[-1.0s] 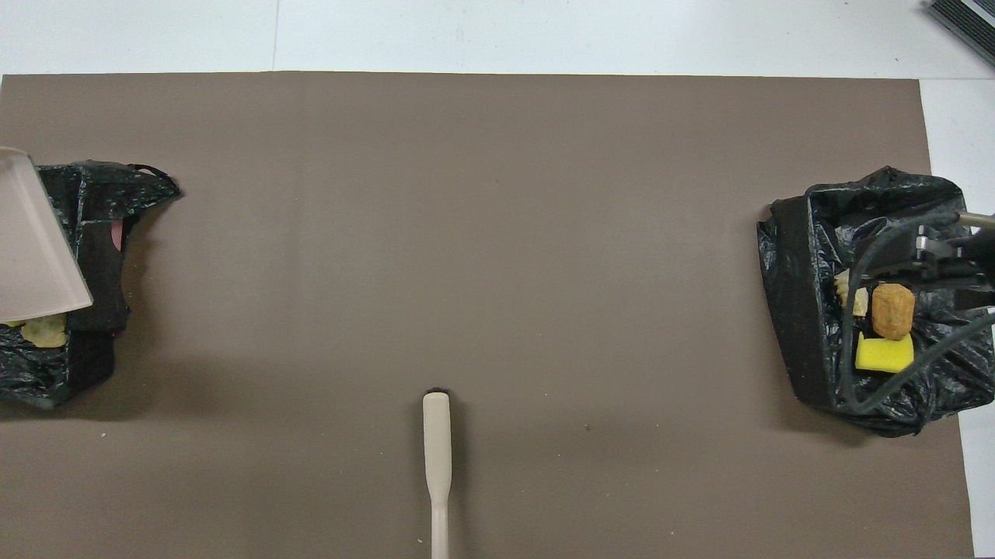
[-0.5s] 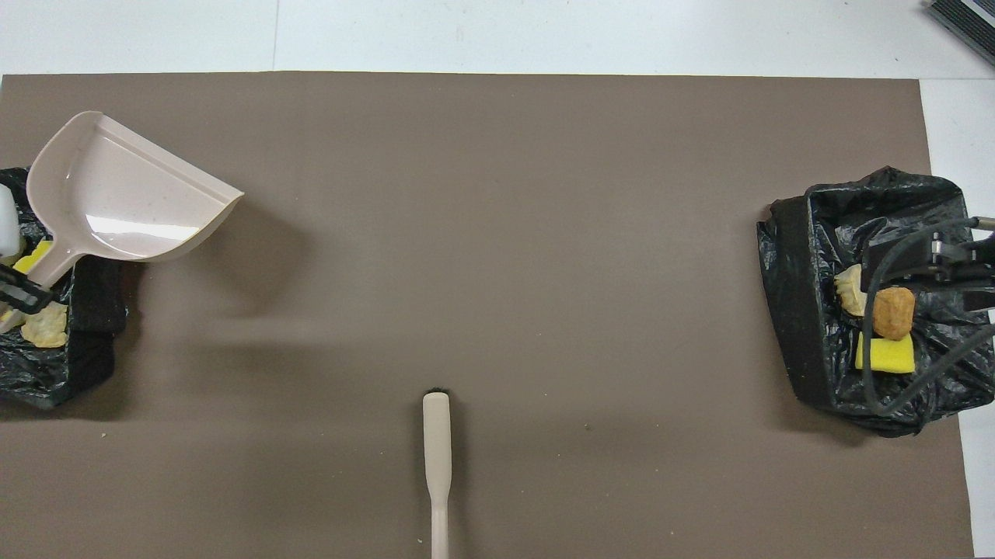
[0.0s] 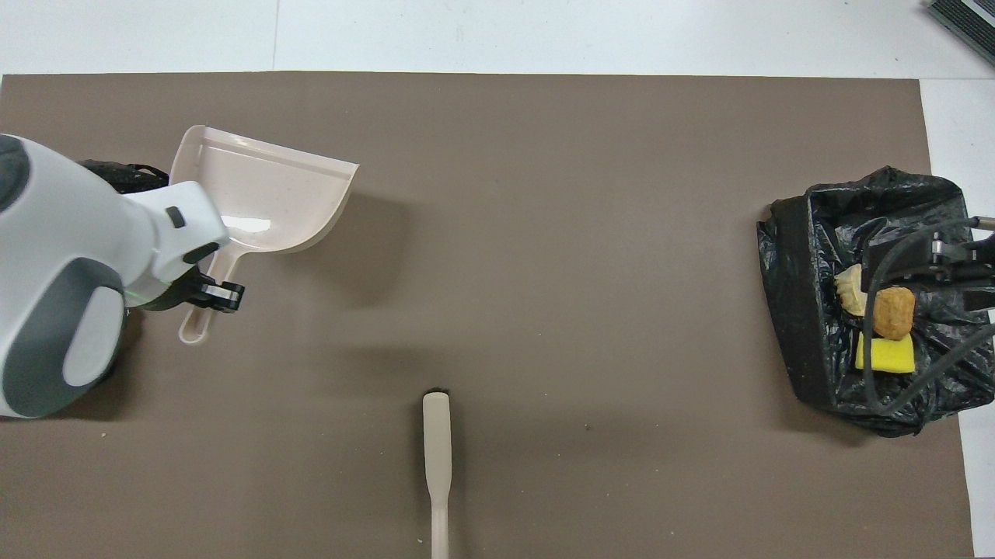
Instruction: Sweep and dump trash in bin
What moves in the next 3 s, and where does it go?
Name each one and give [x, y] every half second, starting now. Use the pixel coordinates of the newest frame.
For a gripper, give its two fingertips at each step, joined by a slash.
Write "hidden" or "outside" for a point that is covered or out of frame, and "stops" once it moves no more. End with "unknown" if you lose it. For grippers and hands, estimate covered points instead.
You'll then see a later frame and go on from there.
beige dustpan: [255, 203] [337, 207] [424, 224] stops
robot's left gripper: [220, 301]/[196, 296] [376, 301]/[355, 299] [437, 304]/[412, 305] [421, 275]/[361, 281] [306, 214]/[241, 221] [194, 216]/[124, 217] [125, 259]/[42, 252]

